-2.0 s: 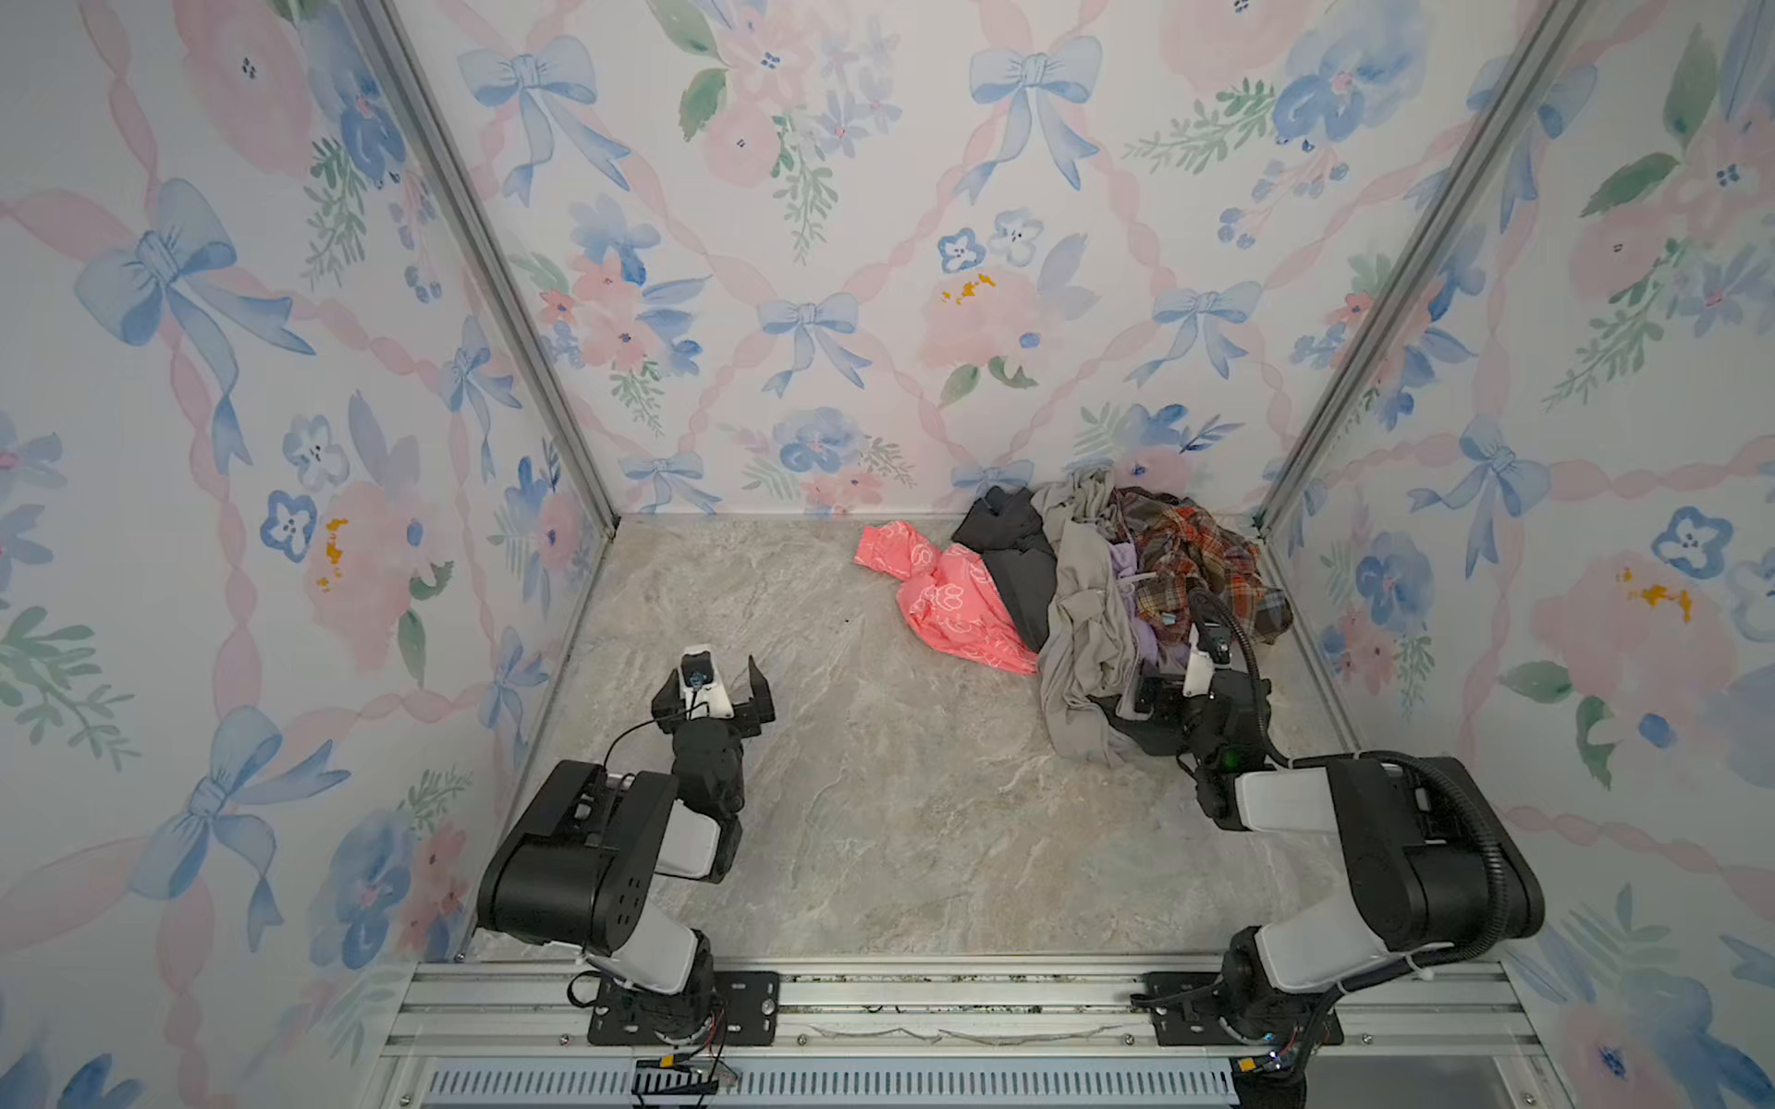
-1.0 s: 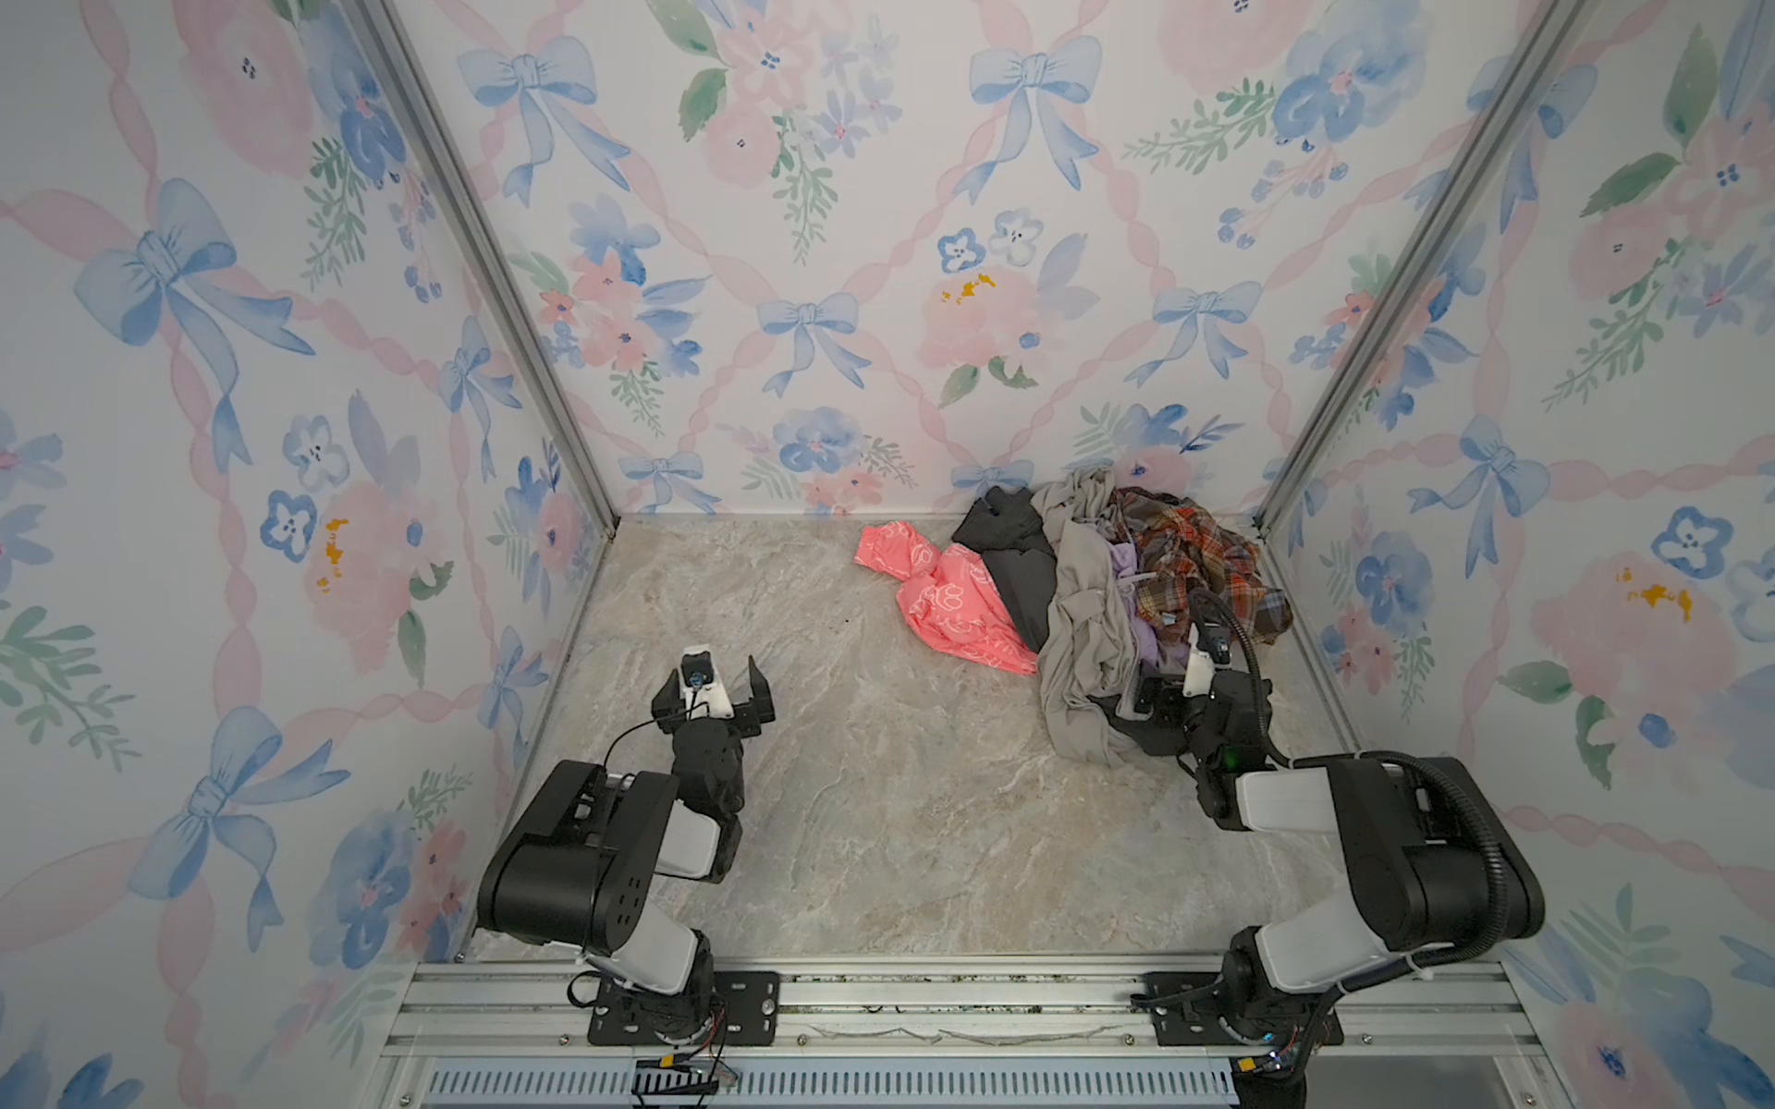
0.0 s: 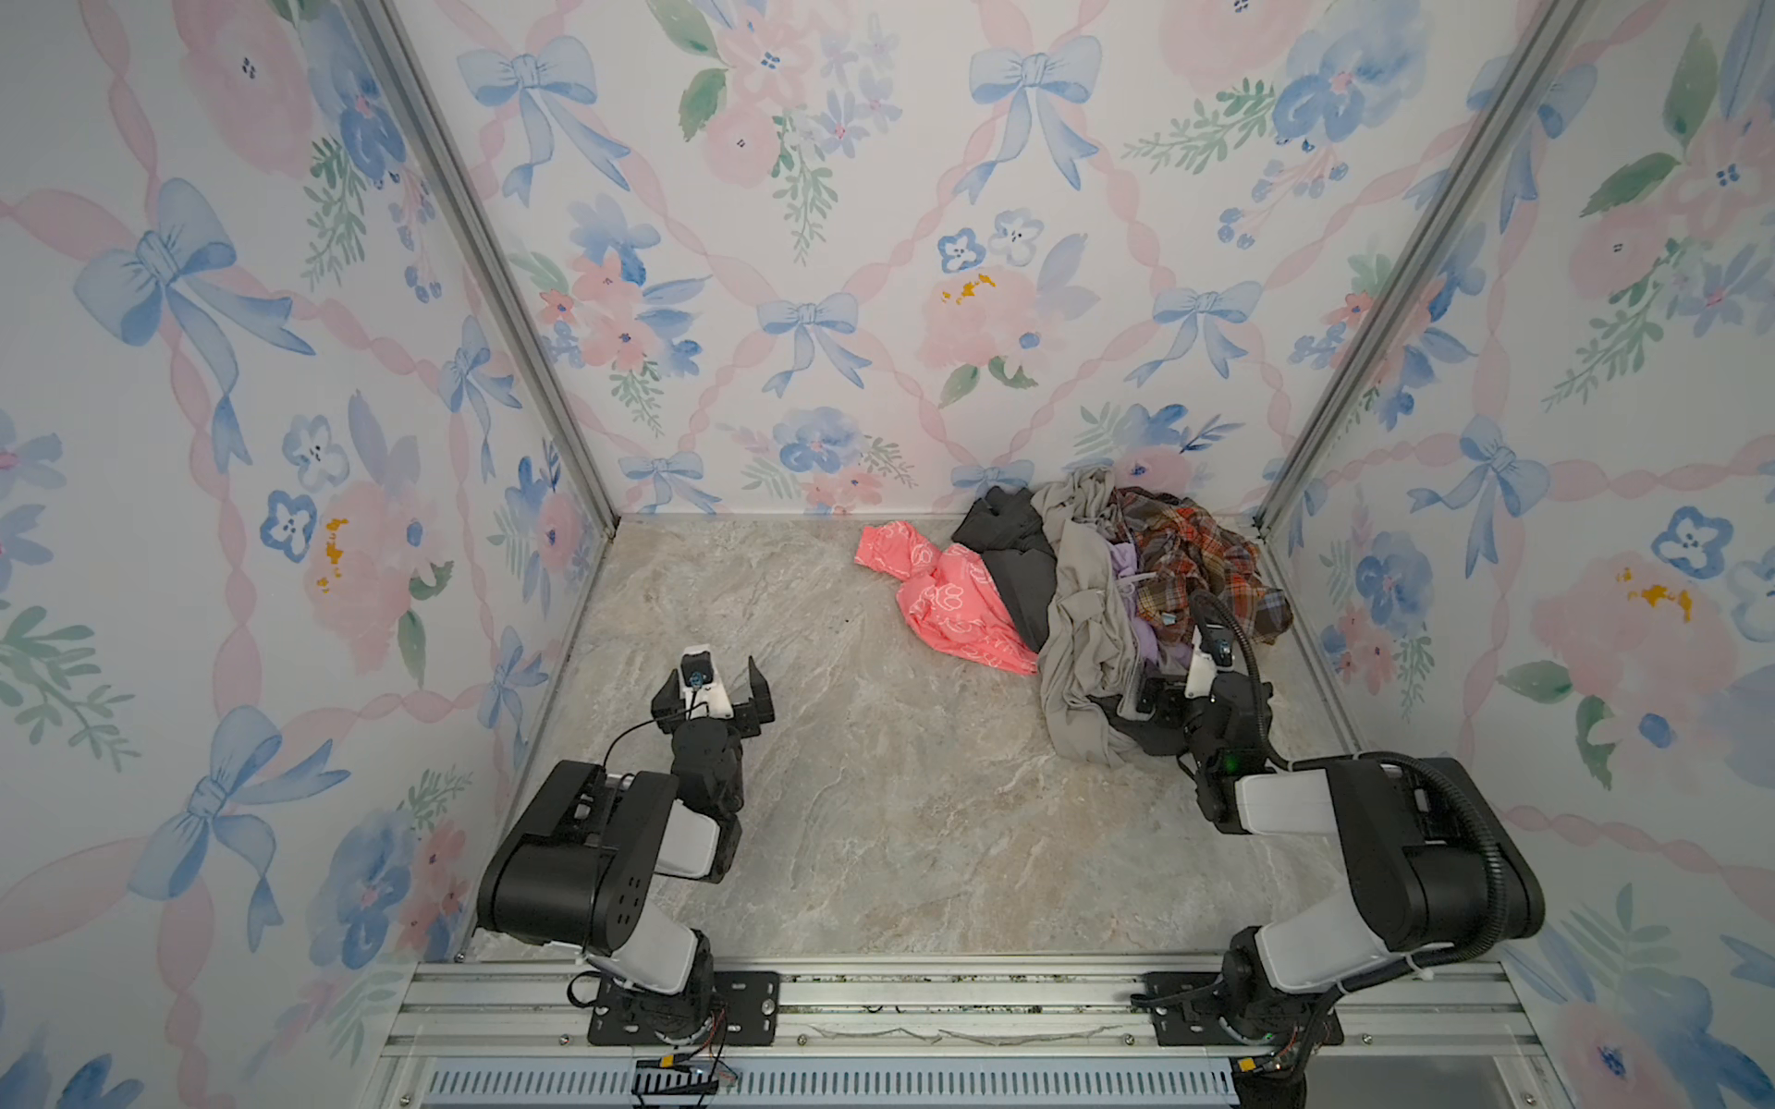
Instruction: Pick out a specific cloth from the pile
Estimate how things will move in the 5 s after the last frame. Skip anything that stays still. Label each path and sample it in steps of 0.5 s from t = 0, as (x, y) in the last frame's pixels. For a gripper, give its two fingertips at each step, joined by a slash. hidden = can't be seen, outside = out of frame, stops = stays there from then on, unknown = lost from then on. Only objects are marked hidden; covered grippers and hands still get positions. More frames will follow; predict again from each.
left gripper: (674, 665)/(752, 654) (685, 665)/(763, 652) (713, 588)/(796, 574) (769, 597)/(853, 587) (814, 608)/(895, 601) (871, 625)/(944, 632) (946, 671)/(1008, 702) (969, 687)/(1025, 730) stops
right gripper: (1145, 660)/(1220, 649) (1162, 682)/(1234, 676) (1157, 688)/(1231, 682) (1179, 635)/(1248, 629) (1180, 596)/(1232, 582) (1152, 570)/(1189, 553) (1133, 568)/(1159, 549) (1129, 561)/(1151, 541) (1116, 555)/(1133, 538) (1102, 552)/(1116, 540) (1118, 516)/(1126, 507)

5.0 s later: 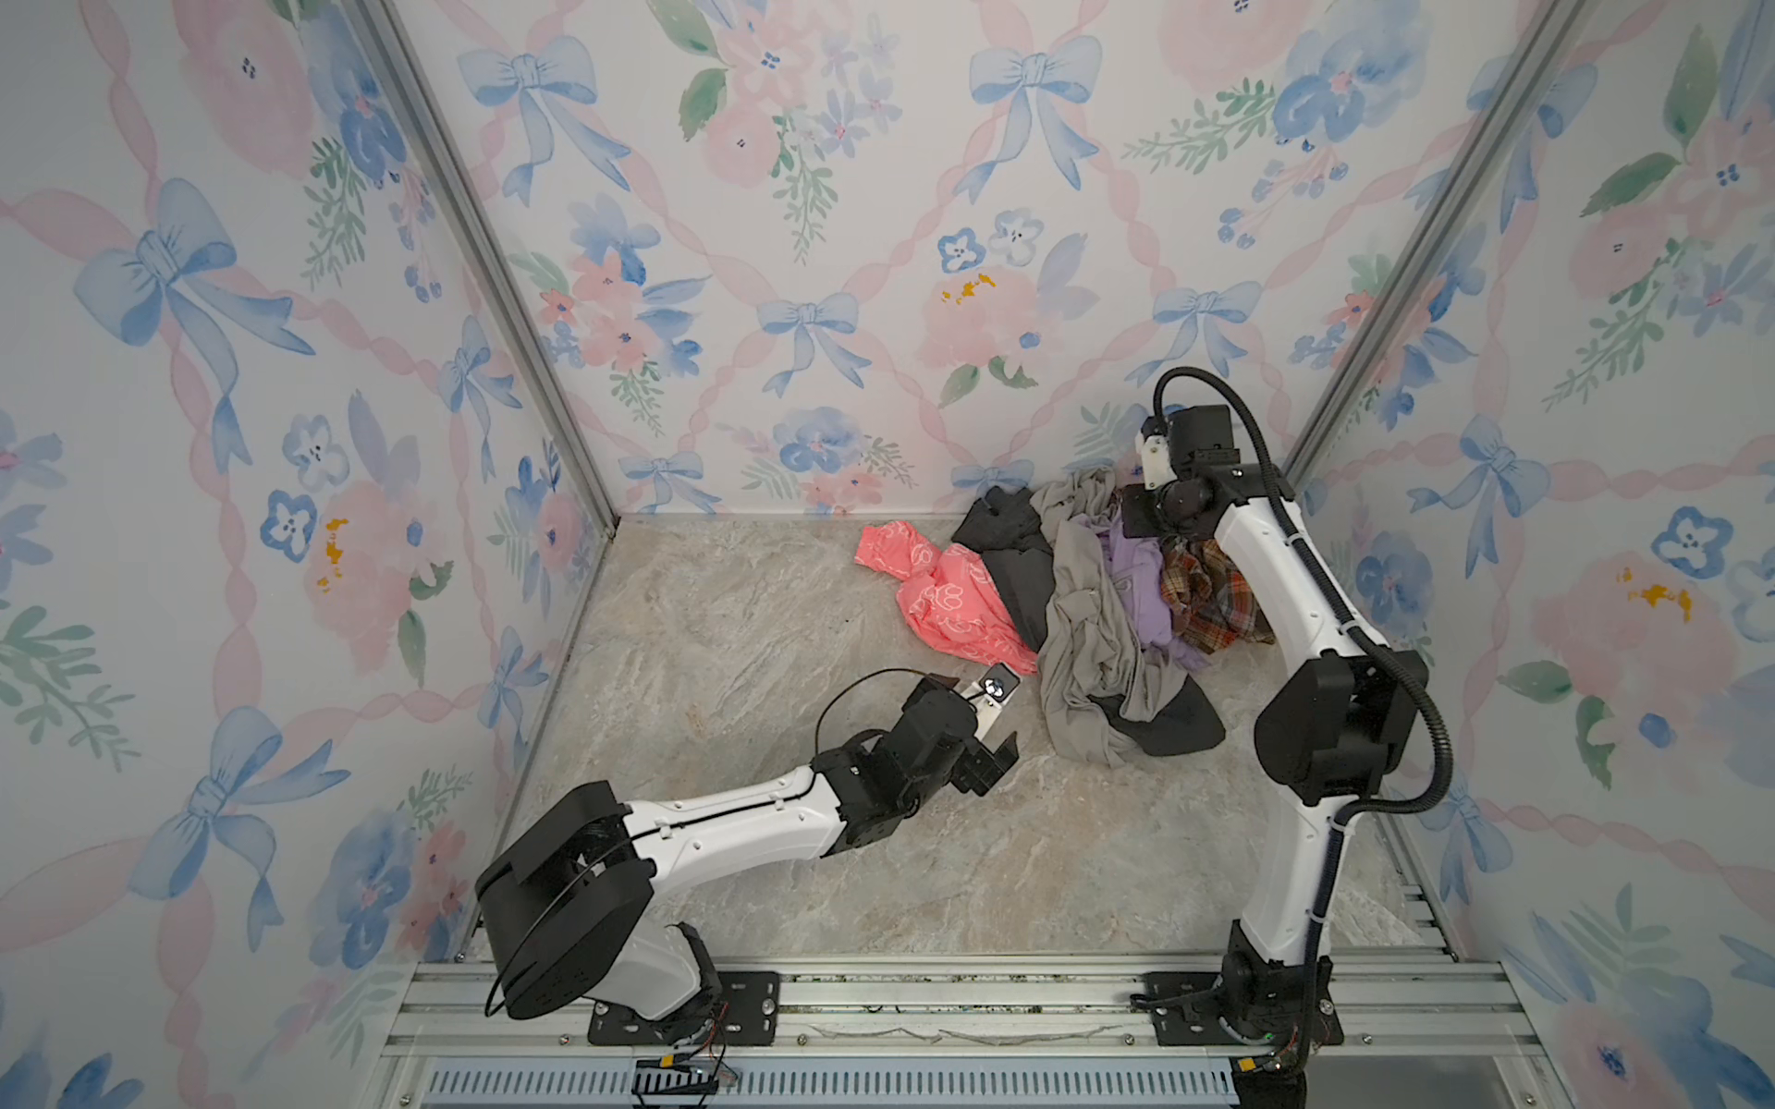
purple cloth: (1143, 574) (1150, 519) (1159, 498) (1151, 514) (1151, 516) (1151, 528) (1161, 526) (1184, 515) (1141, 473) (982, 464) (822, 493)
left gripper: (968, 690)/(1021, 732) (960, 672)/(1013, 711) (967, 622)/(1033, 653) (1066, 564)/(1128, 592) (1101, 558)/(1149, 579) (1107, 535)/(1142, 554) (1124, 516)/(1148, 533) (1148, 475)/(1161, 489) (1107, 405)/(1121, 422) (964, 387)/(976, 404) (817, 413)/(828, 430)
right gripper: (1118, 516)/(1126, 507) (1164, 438)/(1173, 427) (1186, 422)/(1194, 409) (1187, 455)/(1193, 439) (1185, 460)/(1190, 443) (1190, 509)/(1196, 488) (1183, 565)/(1206, 528) (1175, 601)/(1201, 571) (1161, 615)/(1194, 587) (1090, 631)/(1126, 603) (1033, 647)/(1069, 619)

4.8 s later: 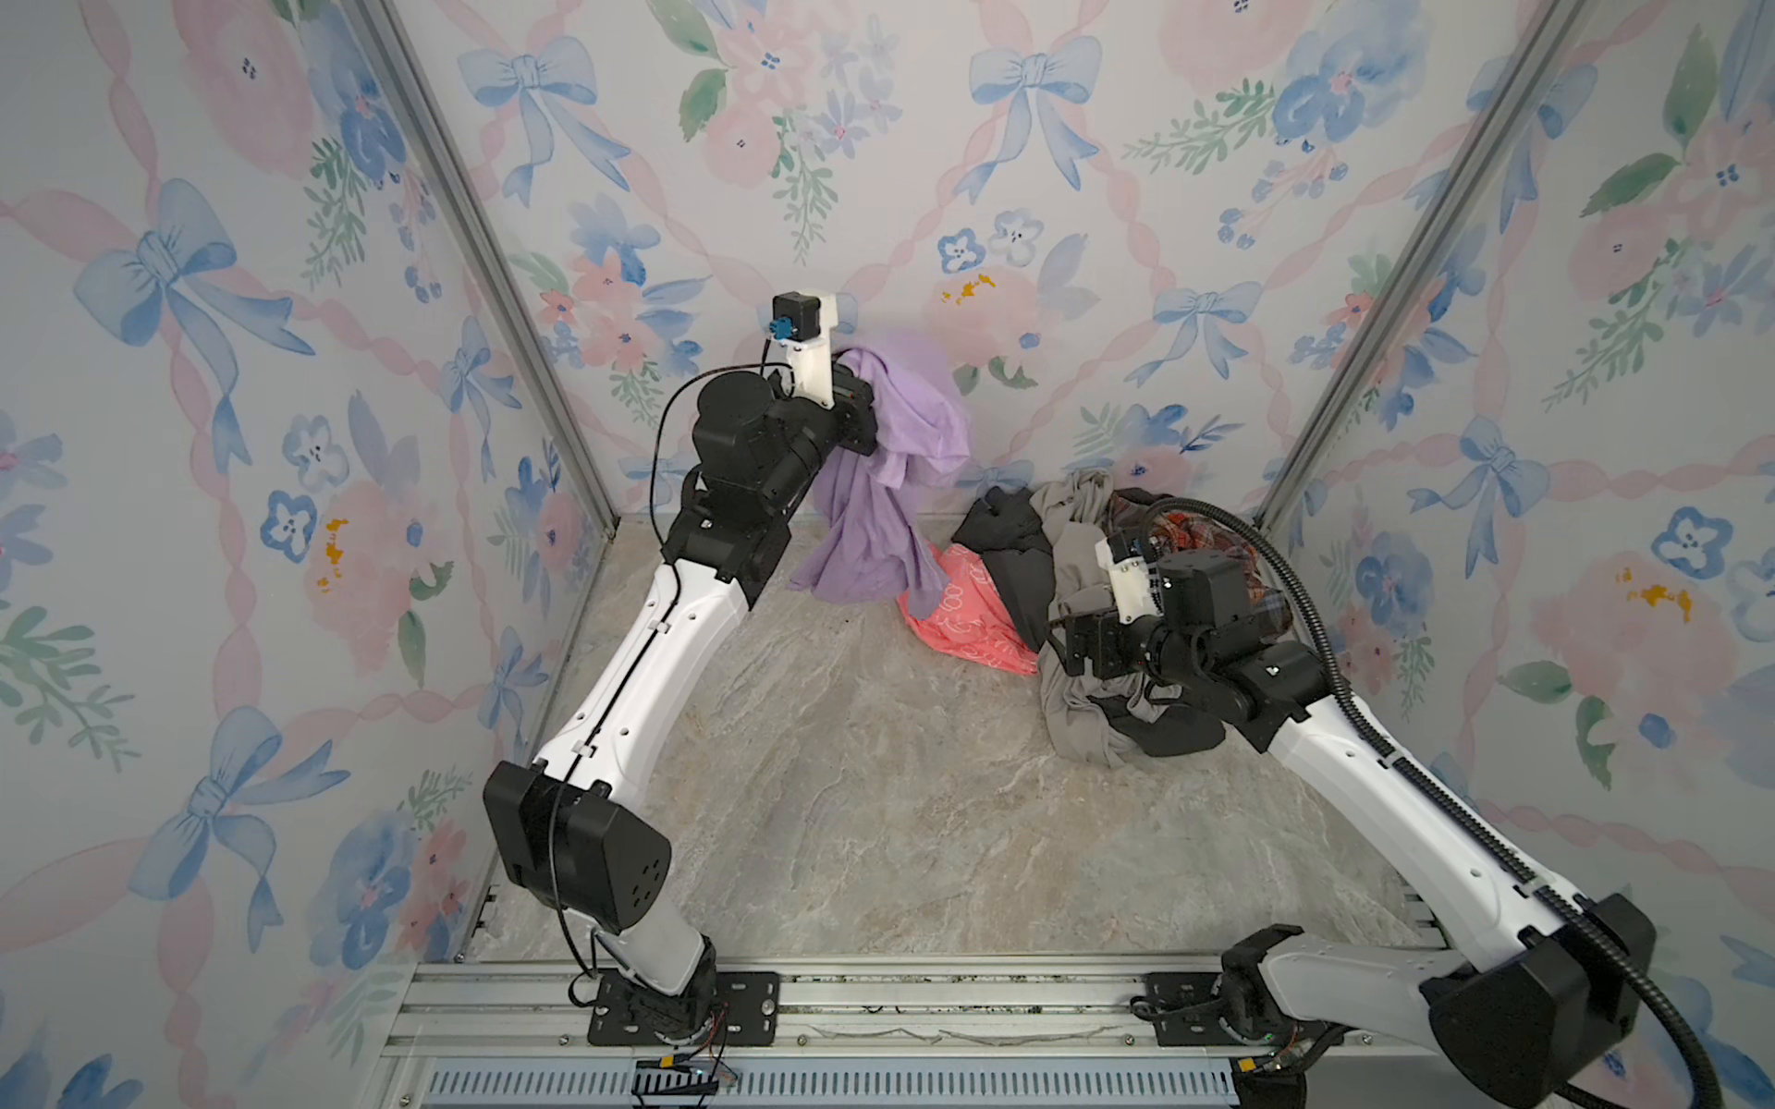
purple cloth: (879, 480) (707, 518) (697, 602) (695, 646) (698, 651) (699, 640) stops
left gripper: (871, 402)/(882, 419) (710, 435)/(721, 452) (710, 550)/(721, 564) (708, 616)/(719, 629) (711, 629)/(720, 641) (704, 607)/(722, 627) (697, 569)/(732, 589) (693, 583)/(745, 590) (684, 638)/(754, 631) (685, 674)/(763, 665) (679, 671)/(758, 662)
right gripper: (1048, 643)/(1082, 615) (1004, 654)/(1043, 627) (996, 654)/(1037, 629) (995, 665)/(1034, 640) (992, 671)/(1031, 648) (988, 673)/(1029, 648) (991, 663)/(1033, 640) (1029, 647)/(1077, 631) (1102, 649)/(1161, 641) (1151, 665)/(1223, 660) (1146, 667)/(1220, 660)

